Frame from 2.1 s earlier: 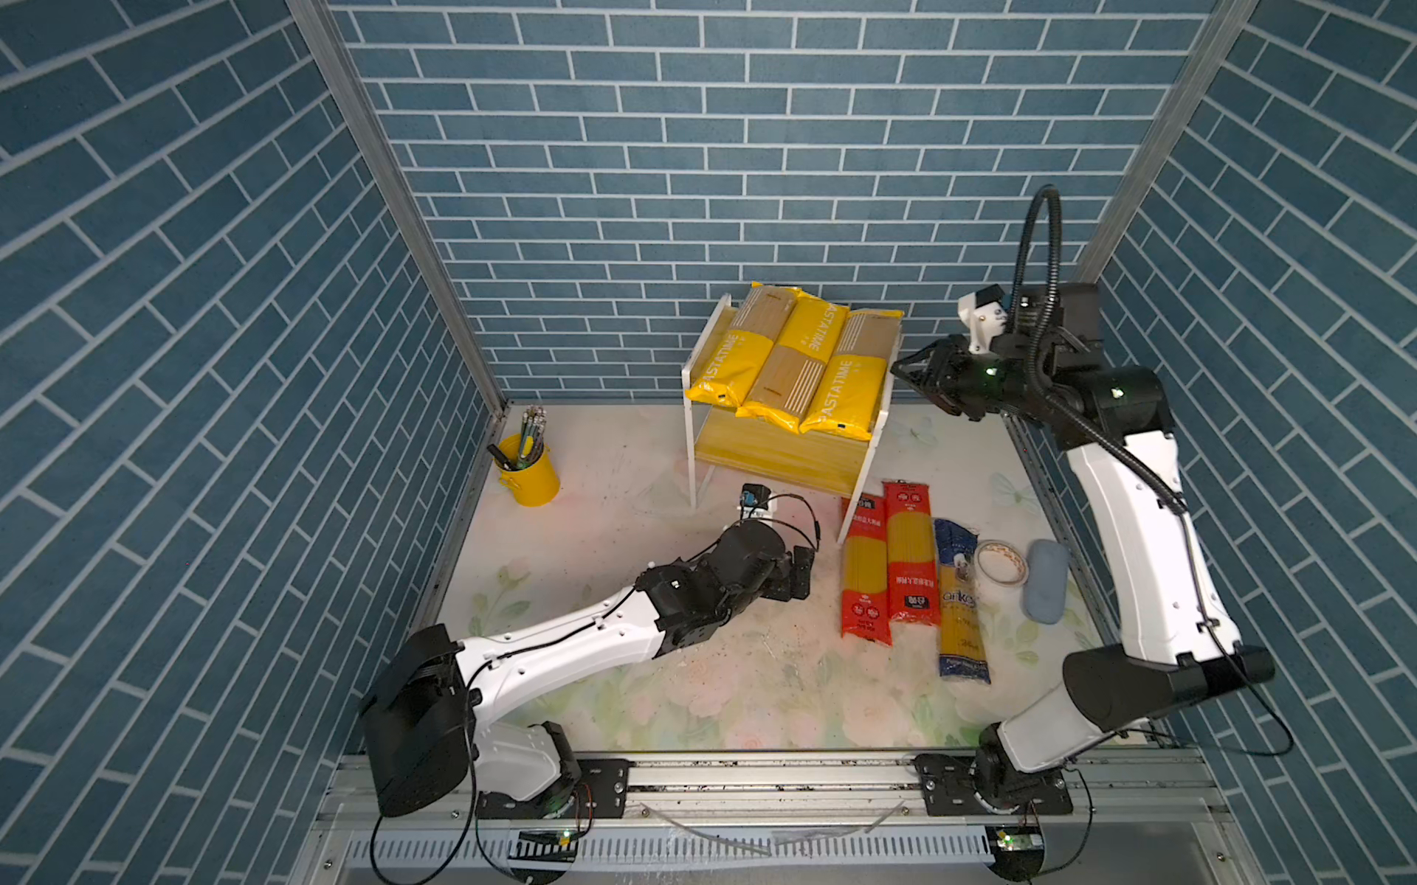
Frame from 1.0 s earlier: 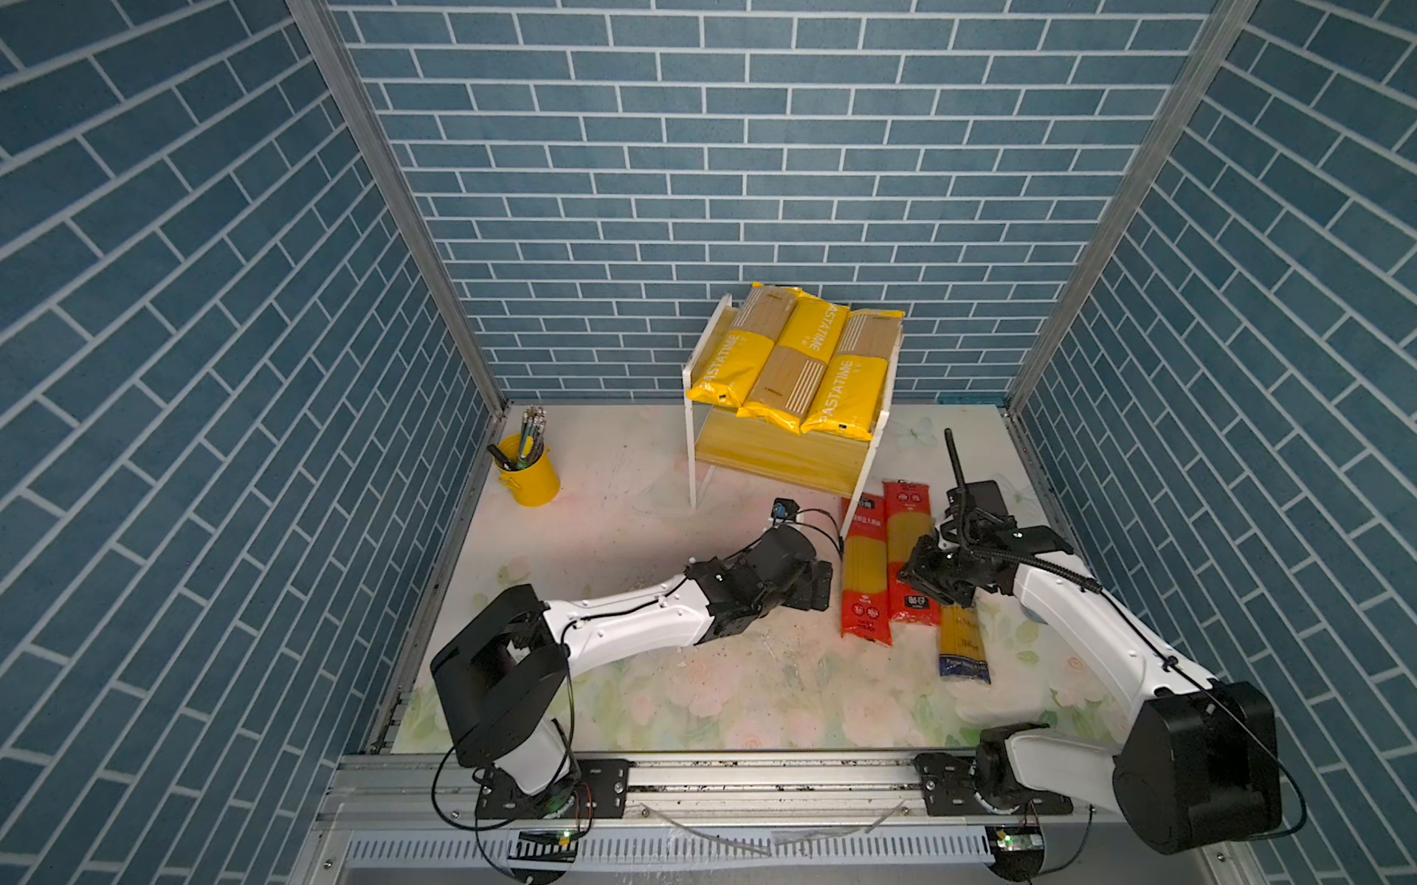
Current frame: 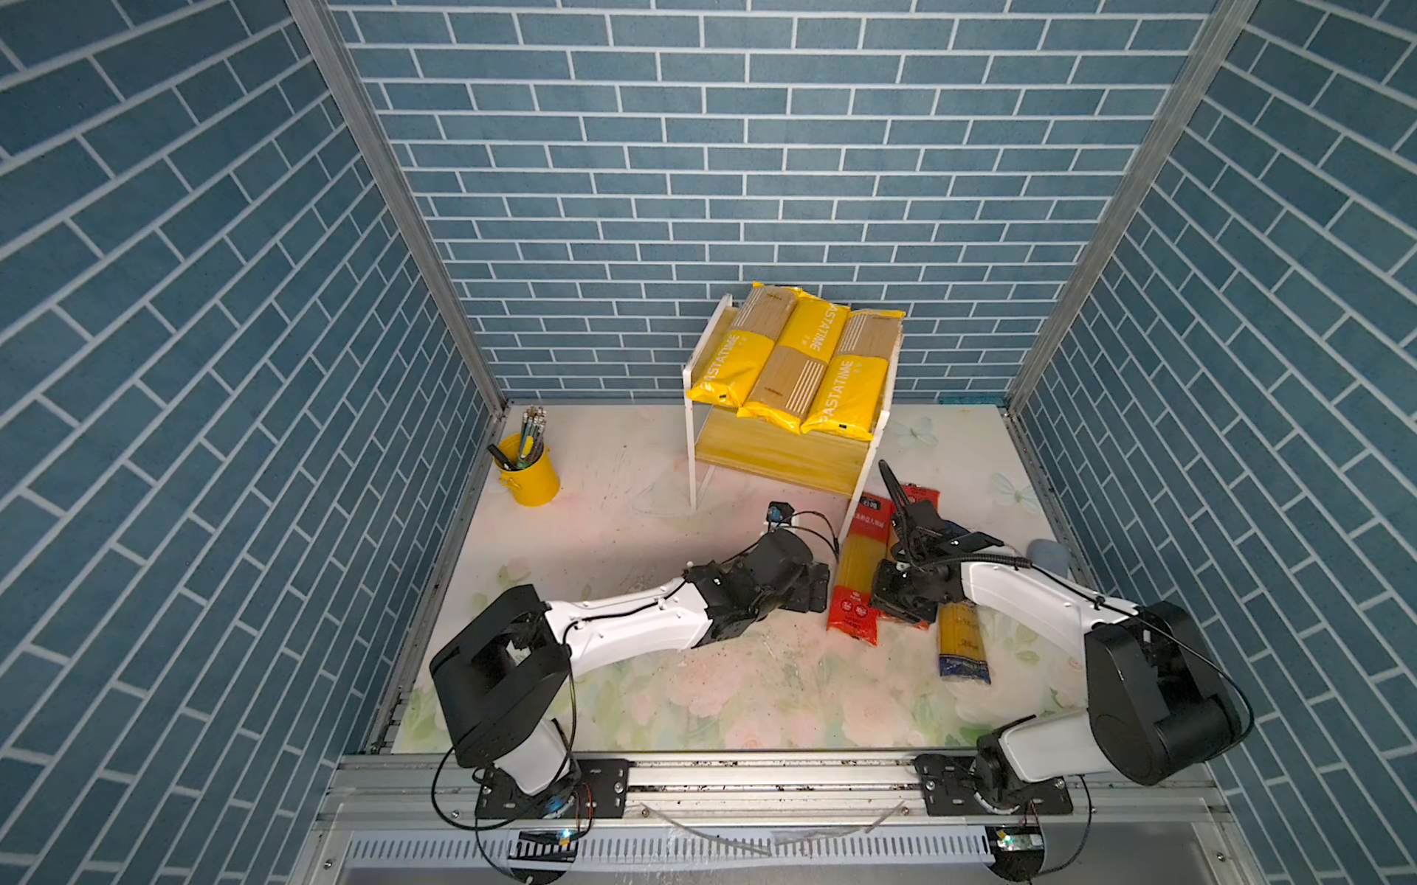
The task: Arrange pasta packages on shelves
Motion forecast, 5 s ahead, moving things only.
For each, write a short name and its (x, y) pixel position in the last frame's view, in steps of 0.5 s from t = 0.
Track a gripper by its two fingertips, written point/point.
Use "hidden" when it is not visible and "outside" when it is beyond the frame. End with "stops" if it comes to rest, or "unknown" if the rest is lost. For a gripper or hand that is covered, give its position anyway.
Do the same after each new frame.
red spaghetti package: (861, 569) (859, 566) (858, 567) (860, 569) (861, 568) (858, 565) (857, 565) (857, 573) (859, 600) (821, 604) (770, 549)
robot's left gripper: (777, 568)/(828, 576) (774, 568)/(825, 575) (766, 566)/(818, 572) (789, 590)/(836, 596) (821, 593)/(863, 598) (832, 596)/(875, 603) (826, 593)/(869, 599) (808, 583)/(853, 590) (782, 572)/(827, 576) (734, 558)/(783, 560) (643, 549)/(698, 543)
robot's right gripper: (871, 603)/(885, 610) (857, 604)/(870, 610) (875, 591)/(888, 598) (864, 578)/(880, 589) (852, 581)/(869, 595) (850, 573)/(860, 583) (849, 571)/(854, 577) (855, 581)/(858, 586) (856, 608)/(859, 612) (819, 613)/(823, 616) (768, 570)/(772, 572)

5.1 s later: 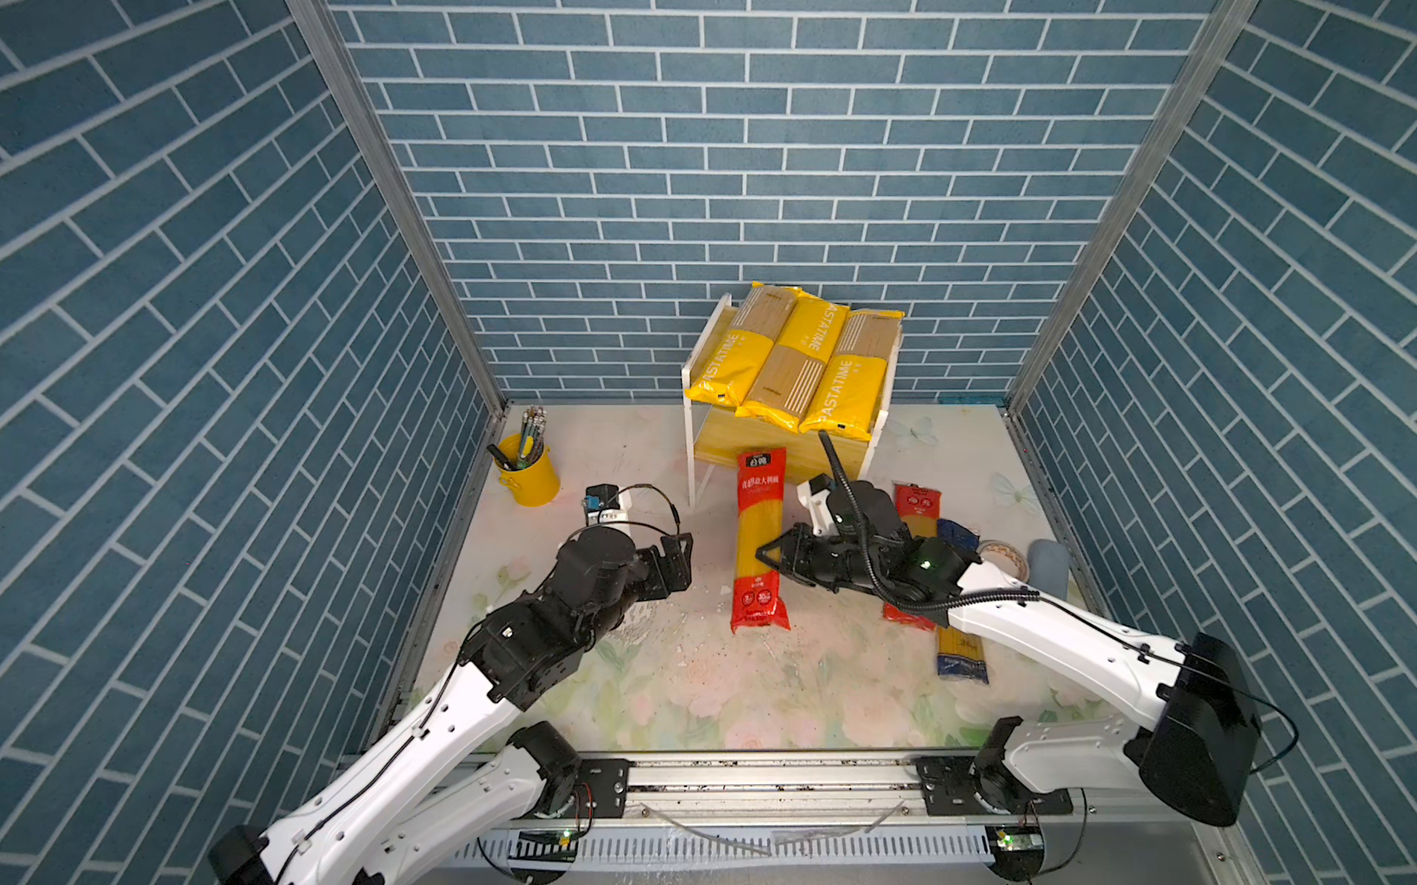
red spaghetti package: (759, 538) (766, 487) (762, 477) (765, 471) (773, 466) (770, 459) (749, 440) (733, 426) stops
robot's left gripper: (637, 547)/(691, 539) (654, 546)/(689, 527) (667, 553)/(696, 532) (708, 548)/(738, 531) (739, 513)/(755, 503) (738, 498)/(743, 494) (712, 481)/(717, 477) (707, 465)/(712, 460) (694, 471)/(717, 452) (662, 510)/(696, 493) (701, 563)/(744, 559)
robot's right gripper: (759, 552)/(763, 554) (765, 493)/(769, 495) (761, 484)/(764, 486) (762, 474)/(765, 477) (766, 476)/(769, 480) (762, 478)/(770, 487) (754, 487)/(763, 495) (760, 517)/(770, 524) (795, 543)/(807, 549) (882, 571)/(898, 578) (899, 597)/(922, 610)

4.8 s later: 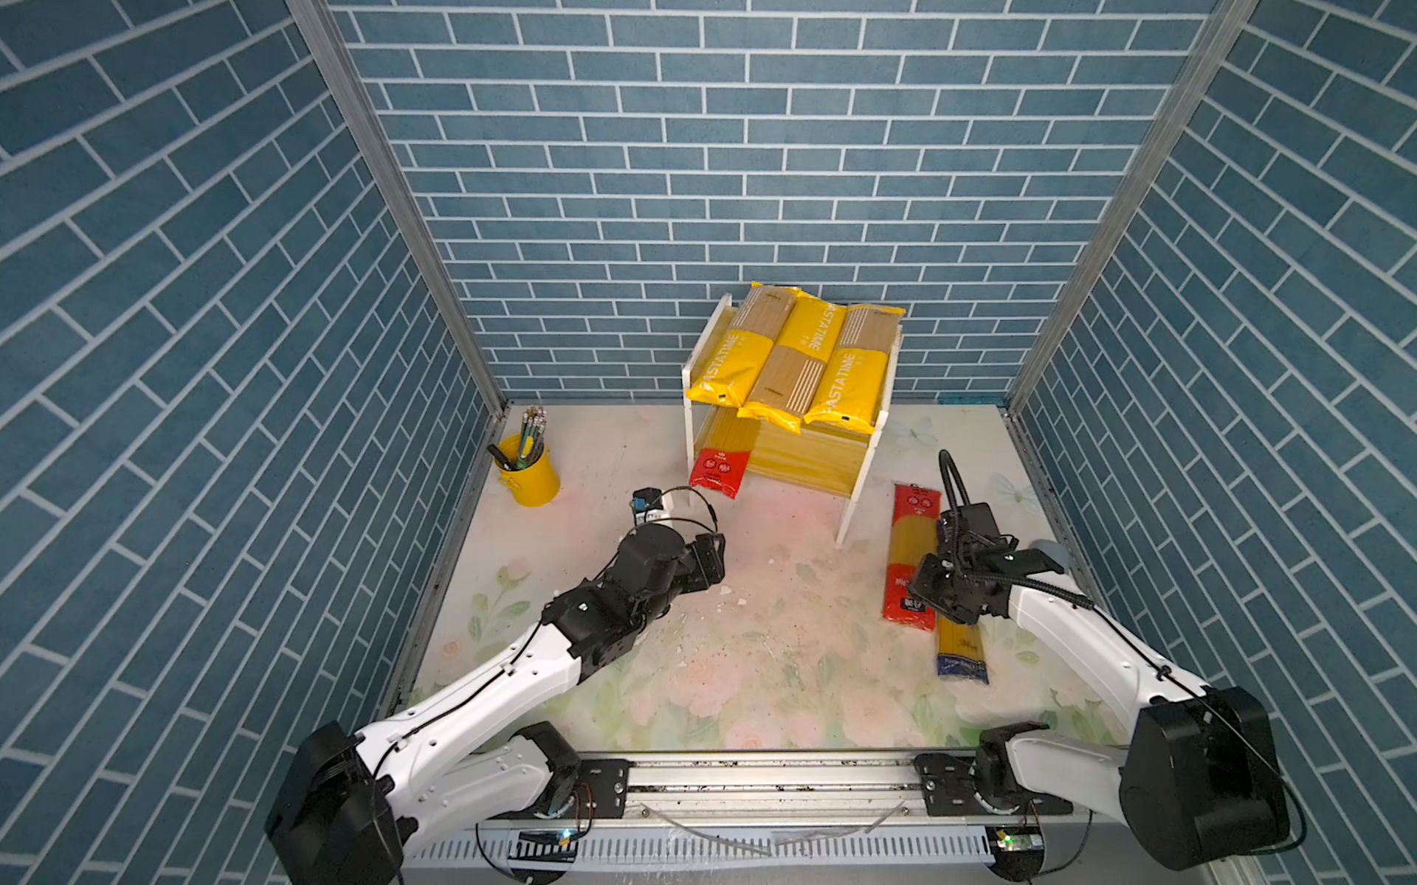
red spaghetti package: (912, 555) (911, 555) (907, 552) (904, 537) (907, 559) (862, 605) (801, 581) (766, 560) (786, 540) (792, 483) (786, 452)
robot's left gripper: (682, 547)/(723, 539) (746, 576)/(790, 580) (780, 583)/(823, 590) (782, 576)/(825, 584) (764, 563)/(807, 565) (710, 542)/(753, 535) (640, 530)/(685, 517) (620, 537)/(667, 524) (637, 534)/(682, 521) (679, 528)/(720, 518) (697, 527)/(735, 518)
robot's right gripper: (908, 589)/(931, 602) (883, 594)/(905, 606) (919, 587)/(941, 604) (905, 570)/(907, 572) (899, 579)/(901, 581) (865, 628)/(866, 630) (786, 618)/(788, 619) (770, 580)/(772, 581) (799, 570)/(801, 570) (796, 485)/(797, 485) (785, 473)/(787, 474)

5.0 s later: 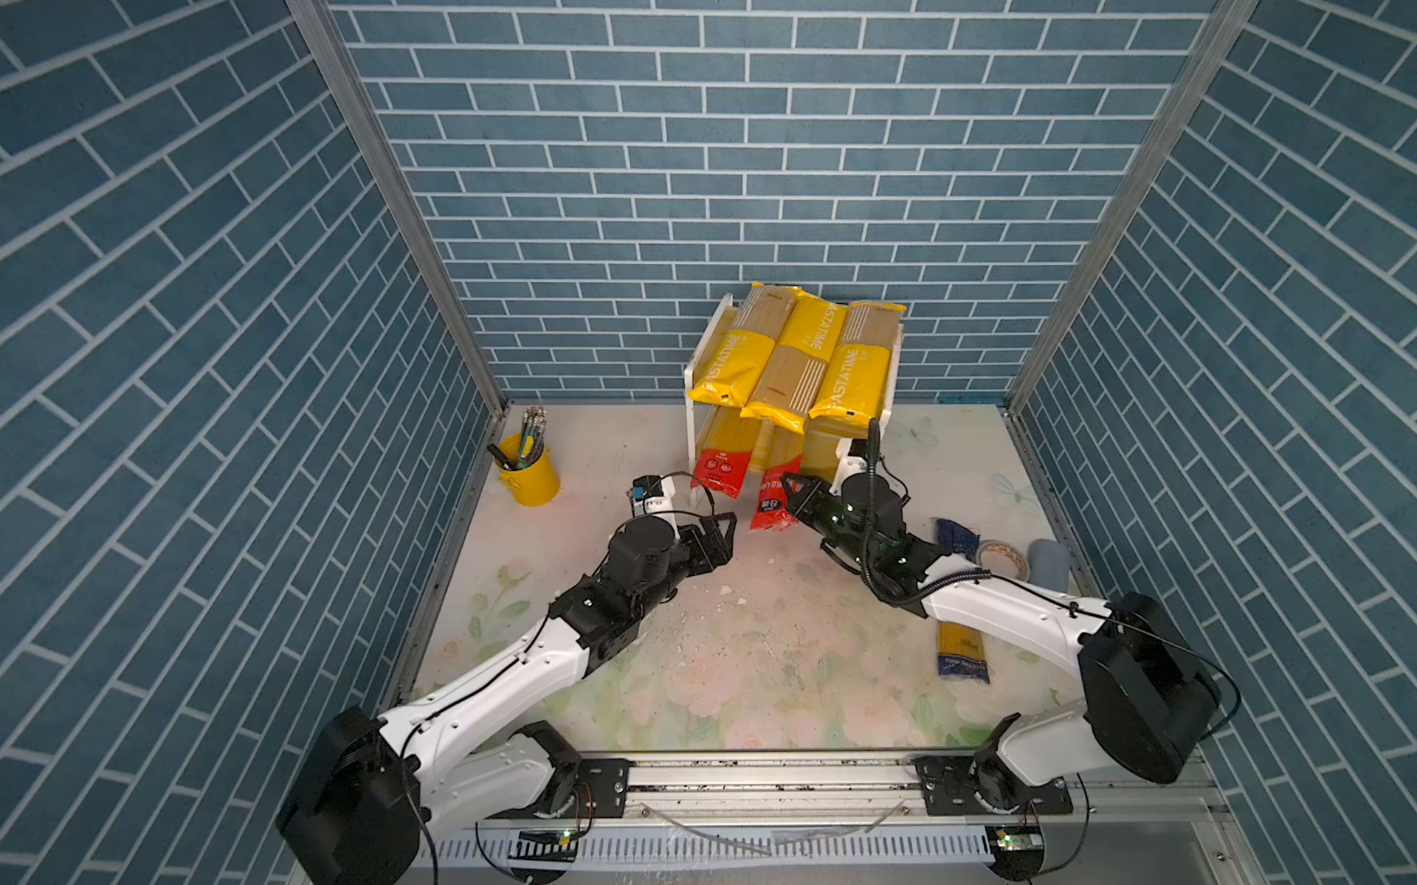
blue spaghetti package: (959, 600) (959, 600) (959, 600) (959, 600) (959, 600) (959, 600) (959, 598) (928, 588) (918, 586) (908, 580) (899, 575)
robot's left gripper: (697, 528)/(735, 518) (696, 528)/(733, 518) (697, 530)/(735, 521) (712, 539)/(752, 533) (727, 538)/(768, 537) (791, 558)/(836, 574) (803, 556)/(849, 573) (800, 554)/(846, 571) (795, 554)/(841, 570) (794, 559)/(840, 575) (810, 576)/(854, 593)
robot's right gripper: (786, 475)/(787, 476) (782, 455)/(783, 456) (775, 458)/(786, 470) (780, 485)/(794, 495) (803, 518)/(820, 525) (893, 578)/(920, 590) (939, 599)/(965, 615) (887, 587)/(910, 597) (895, 592)/(919, 602) (863, 582)/(887, 591) (908, 596)/(935, 613)

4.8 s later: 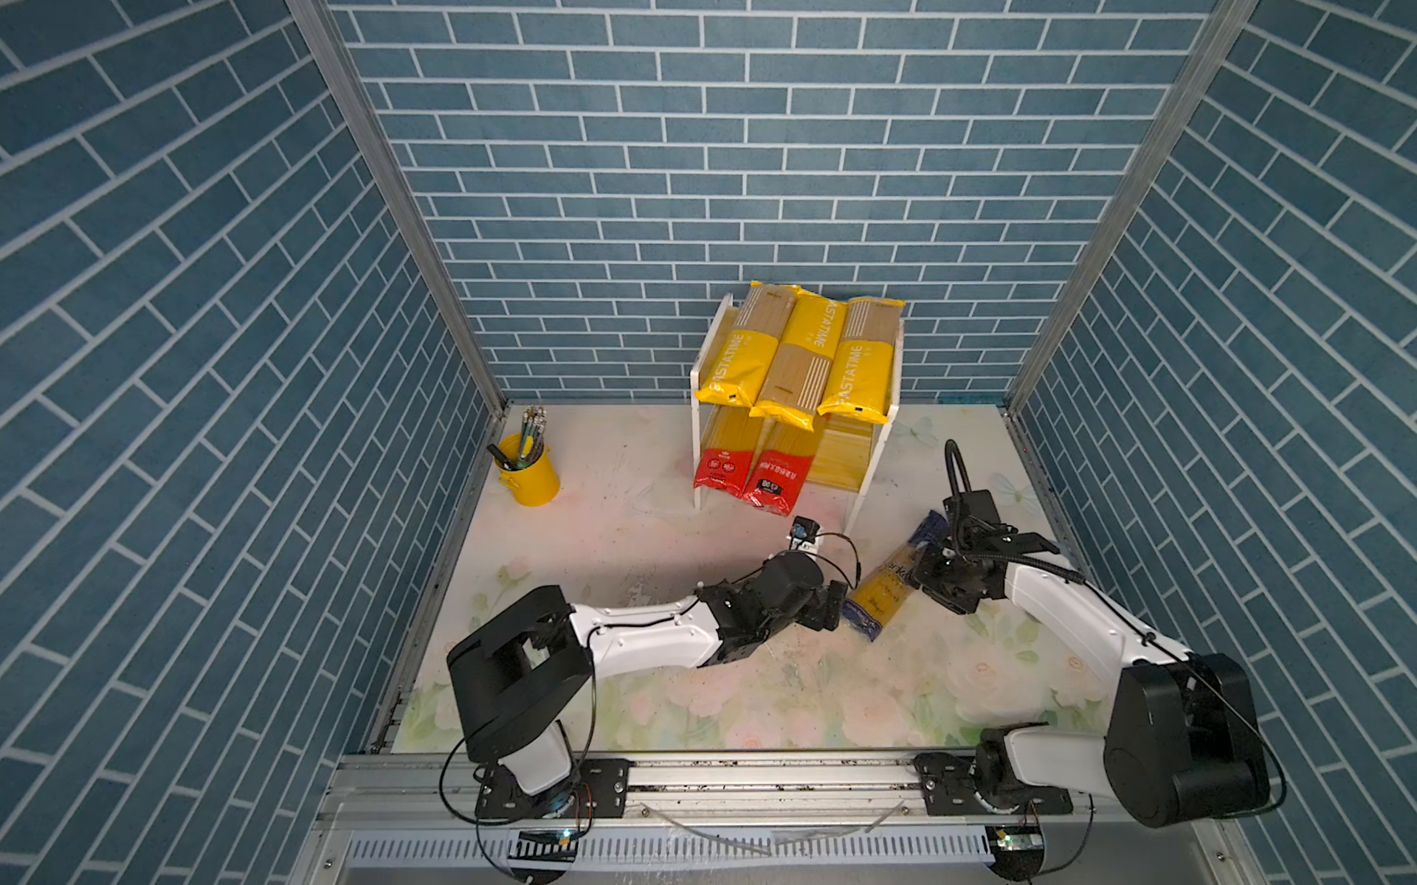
blue spaghetti package: (899, 575) (899, 575) (896, 579) (881, 592) (838, 590) (830, 524) (831, 495) (836, 483) (842, 473) (847, 455) (855, 439)
robot's left gripper: (801, 572)/(846, 589) (812, 576)/(856, 593) (805, 575)/(849, 592) (759, 550)/(806, 559) (707, 548)/(758, 554) (728, 554)/(775, 559) (766, 554)/(806, 552) (806, 533)/(817, 530) (819, 528)/(824, 525) (832, 502)/(836, 499) (835, 479)/(839, 477)
robot's right gripper: (905, 581)/(931, 595) (896, 586)/(921, 605) (885, 569)/(897, 579) (878, 595)/(888, 602) (829, 598)/(840, 602) (834, 518)/(845, 523) (822, 494)/(832, 500) (826, 487)/(837, 492) (829, 480)/(846, 489) (843, 466)/(861, 477) (865, 488)/(884, 498)

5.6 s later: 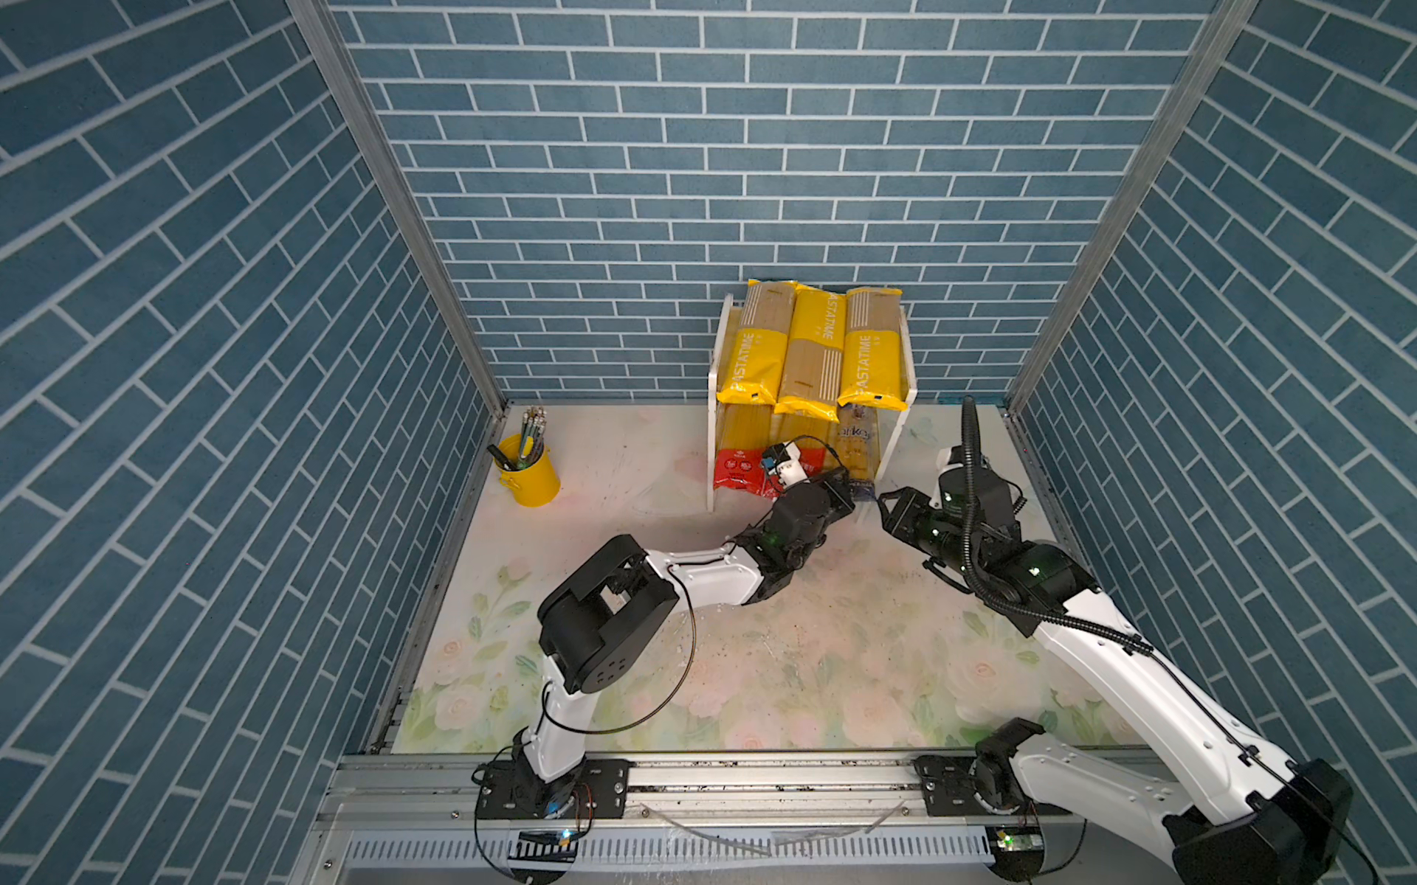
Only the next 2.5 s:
robot's left gripper: (838, 471)/(844, 467) (822, 474)/(853, 463) (779, 526)/(823, 533) (571, 519)/(634, 523) (534, 528)/(591, 524) (534, 527)/(589, 520)
robot's right gripper: (882, 497)/(902, 508) (899, 497)/(919, 508) (949, 491)/(974, 504) (978, 513)/(1010, 522) (977, 522)/(1007, 529) (961, 516)/(1016, 529)

